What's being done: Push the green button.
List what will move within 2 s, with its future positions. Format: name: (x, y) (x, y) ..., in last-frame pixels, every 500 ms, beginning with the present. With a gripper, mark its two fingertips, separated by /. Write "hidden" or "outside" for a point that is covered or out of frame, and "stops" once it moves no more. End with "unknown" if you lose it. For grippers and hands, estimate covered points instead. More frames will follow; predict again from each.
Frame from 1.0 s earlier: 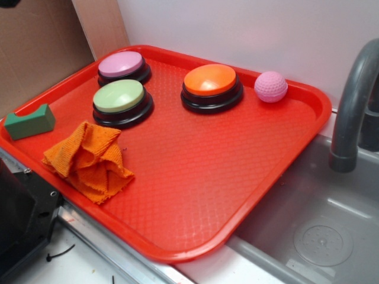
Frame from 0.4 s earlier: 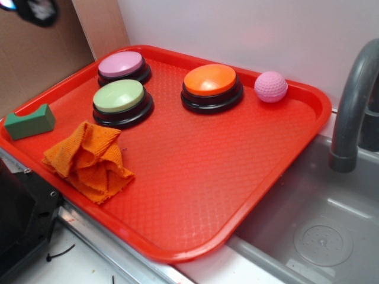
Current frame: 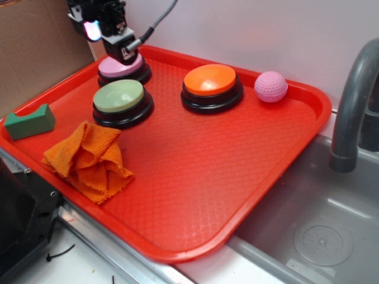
robot's right gripper: (91, 37)/(120, 54) (111, 77)/(136, 92) (109, 81)/(134, 95) (88, 52)/(117, 65) (71, 29)/(103, 41)

